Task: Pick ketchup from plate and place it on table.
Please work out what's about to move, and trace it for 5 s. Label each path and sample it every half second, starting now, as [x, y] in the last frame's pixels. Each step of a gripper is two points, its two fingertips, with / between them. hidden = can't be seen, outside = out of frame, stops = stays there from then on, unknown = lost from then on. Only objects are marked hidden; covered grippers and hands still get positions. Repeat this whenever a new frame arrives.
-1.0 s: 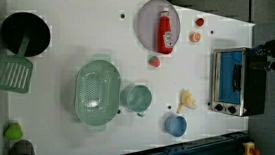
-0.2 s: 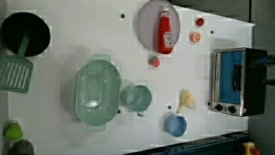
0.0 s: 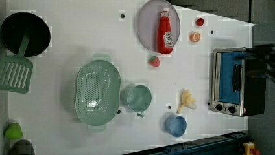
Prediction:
red ketchup bottle: [165, 33] [165, 33] [165, 33] [165, 33] [164, 33] [171, 32] [202, 30] [238, 47] [223, 69] [200, 74] [187, 76]
black robot gripper: [234, 56]/[247, 75] [186, 60]/[201, 67] [174, 47]/[188, 52] [163, 36]/[172, 38] [157, 41]/[165, 41] [164, 40]/[169, 40] [194, 38]/[200, 39] [228, 54]/[233, 55] [213, 75]/[218, 75] [191, 79]/[196, 80] [191, 76]/[198, 81]

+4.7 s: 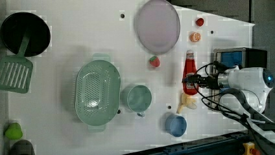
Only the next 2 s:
red ketchup bottle: [190, 75] [184, 77] [179, 78] stops
black robot gripper: [182, 80]/[187, 81] [199, 74]/[207, 81] [216, 67]/[229, 80] [243, 62]/[254, 78] [253, 69]/[266, 86]

